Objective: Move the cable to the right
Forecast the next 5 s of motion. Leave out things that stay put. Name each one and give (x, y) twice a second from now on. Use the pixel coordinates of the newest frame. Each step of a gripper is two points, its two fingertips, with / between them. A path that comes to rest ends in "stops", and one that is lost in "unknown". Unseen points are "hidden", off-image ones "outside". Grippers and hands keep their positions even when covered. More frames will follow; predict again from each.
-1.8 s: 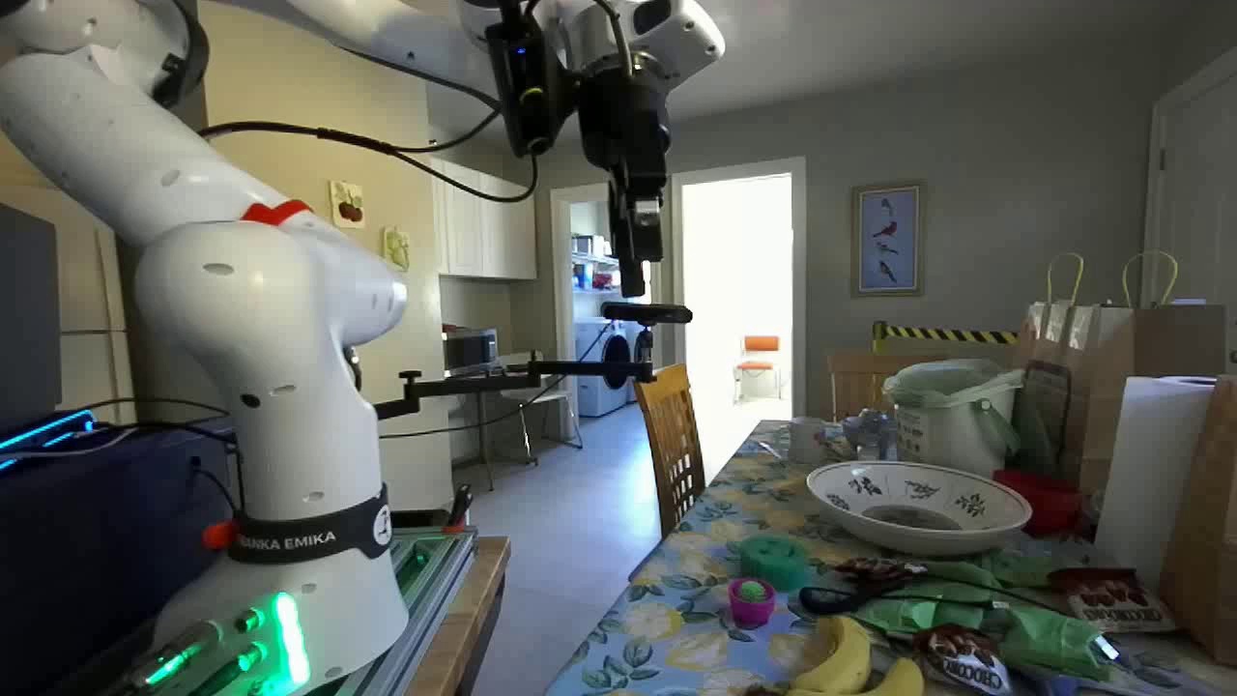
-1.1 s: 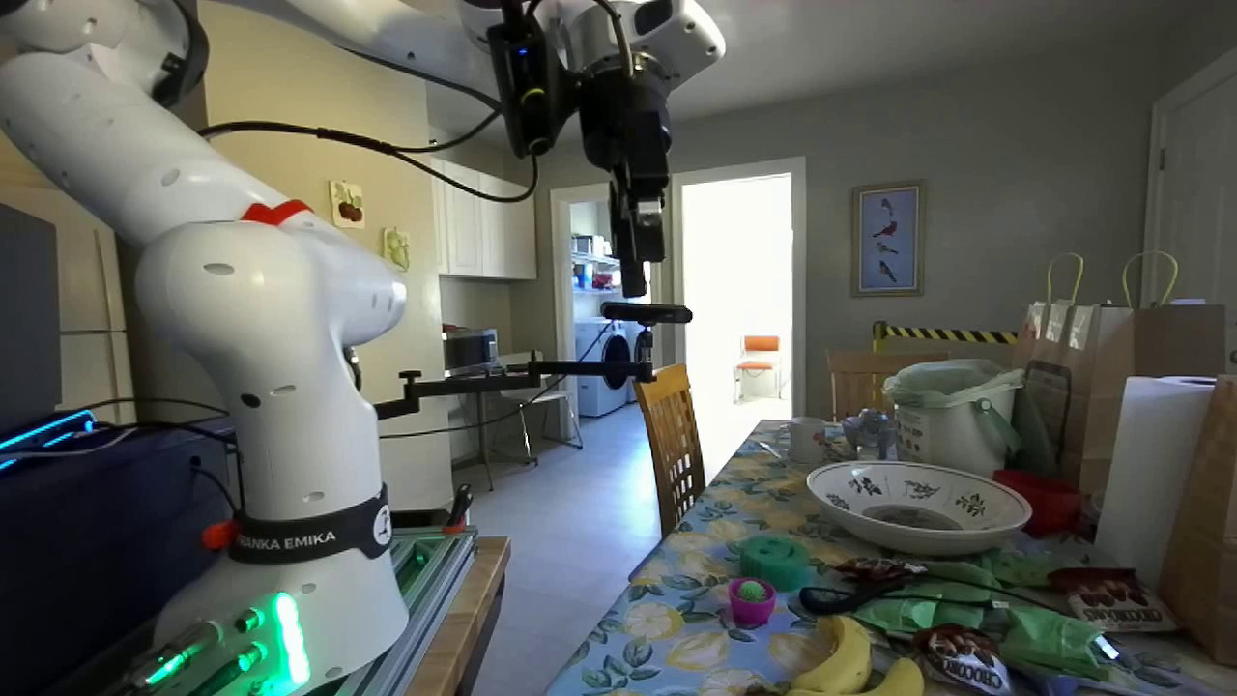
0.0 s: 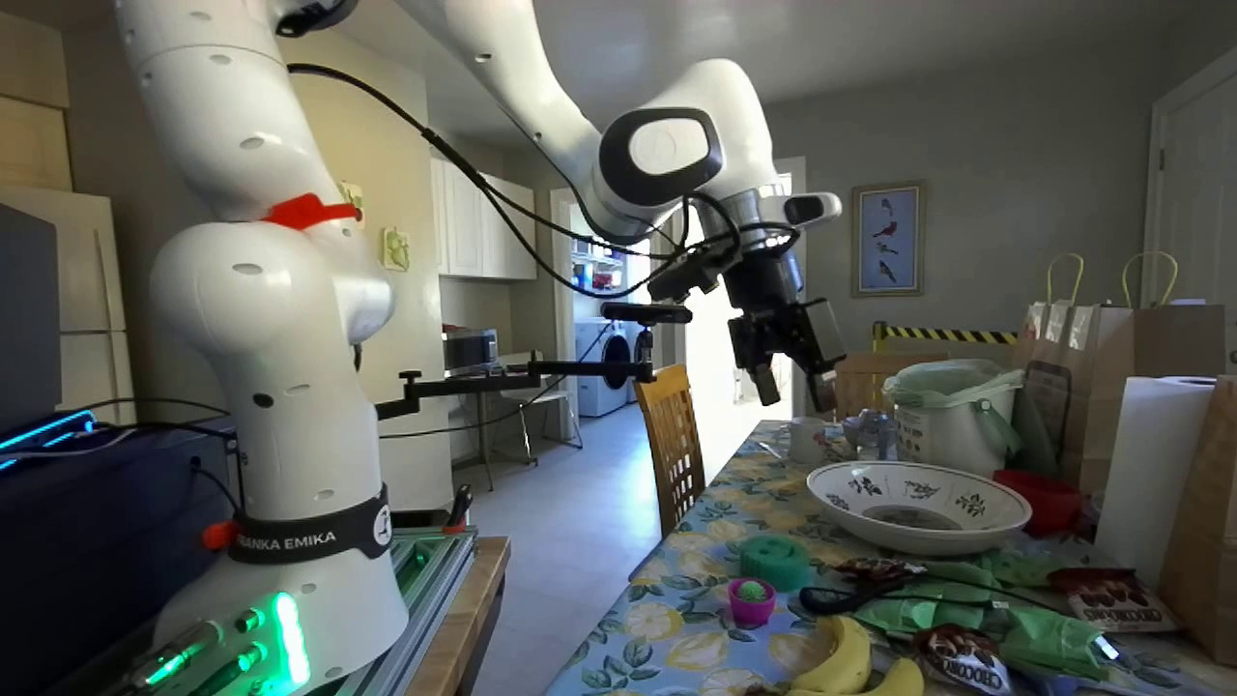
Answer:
gripper: (828, 410)/(775, 406) (856, 436)/(798, 421) (846, 445)/(785, 428) (838, 461)/(778, 441) (847, 529)/(787, 500) (855, 546)/(801, 515) (850, 546)/(798, 515) (846, 554)/(790, 526) (868, 601)/(808, 568) (871, 604)/(813, 571) (873, 618)/(823, 583)

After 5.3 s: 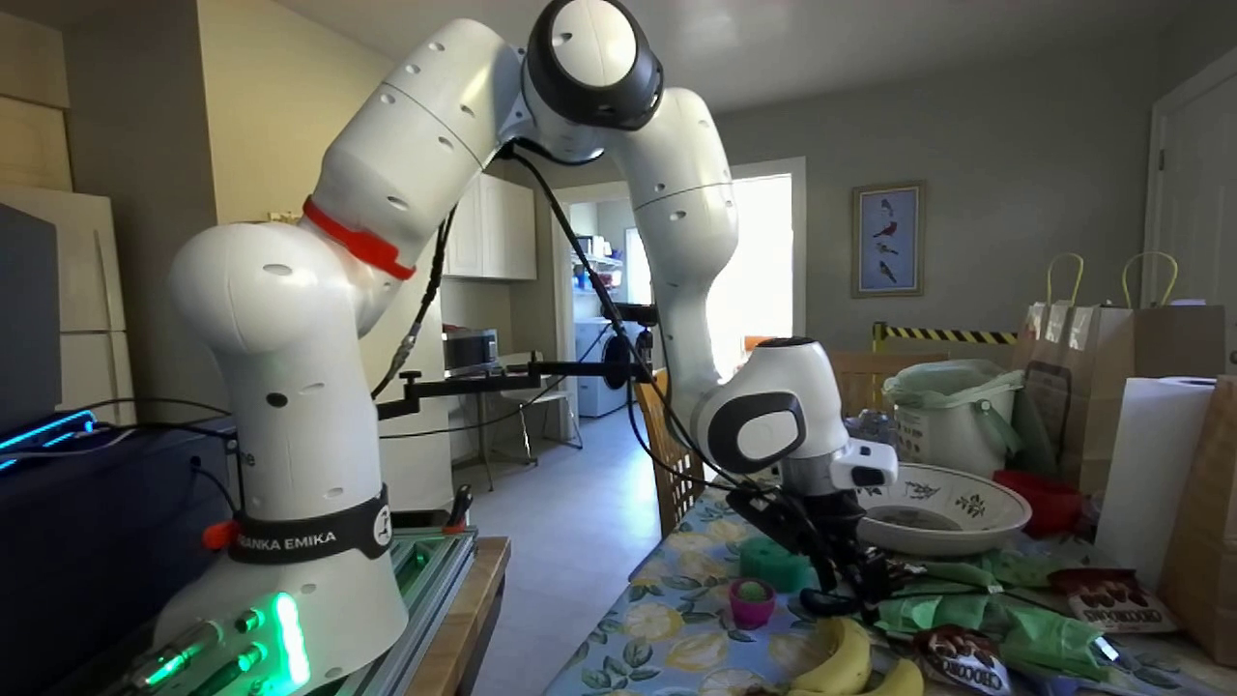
black headphones with cable: (854, 601) (857, 603) (864, 603) (927, 562) (988, 515) (1068, 510) (1151, 545) (1197, 616) hidden hidden hidden
gripper: (872, 619)/(830, 589) (864, 615)/(851, 605) (872, 610)/(863, 604) (930, 552)/(919, 546) (989, 495)/(978, 491) (1075, 487)/(1061, 483) (1171, 530)/(1154, 524) (1215, 591)/(1195, 586) outside outside outside

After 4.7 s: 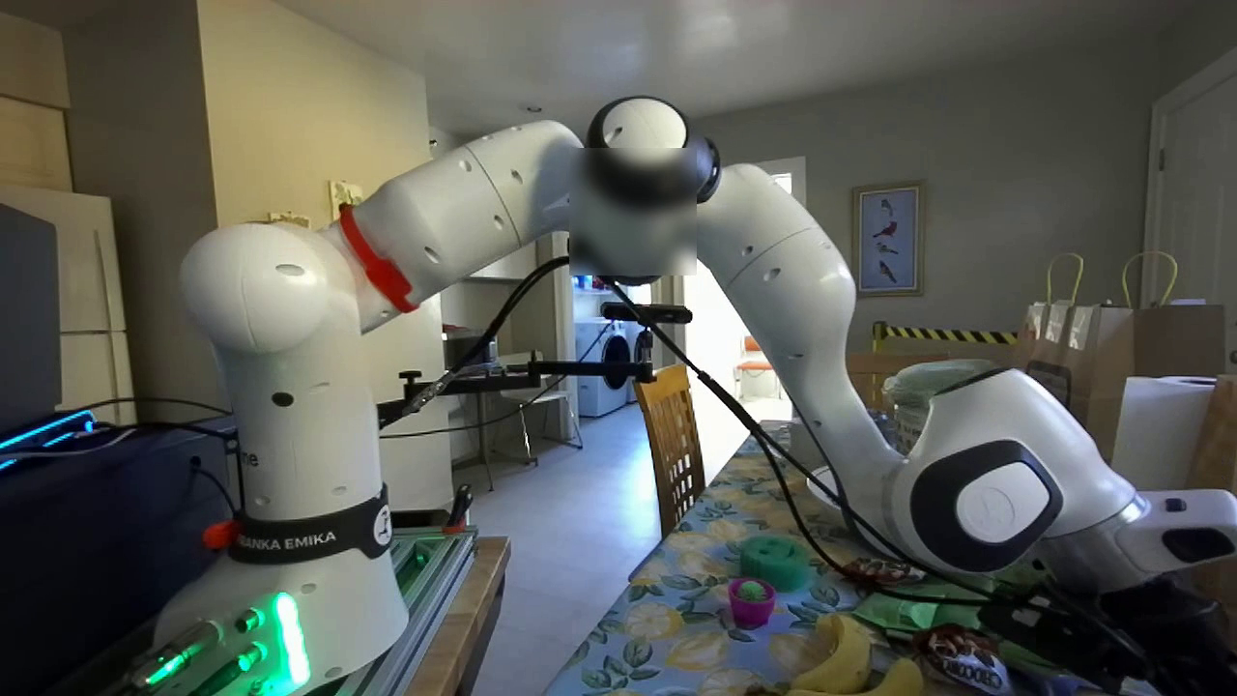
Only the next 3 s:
gripper: outside outside outside outside outside (1163, 489)/(1099, 435) (1038, 492)/(1002, 443)

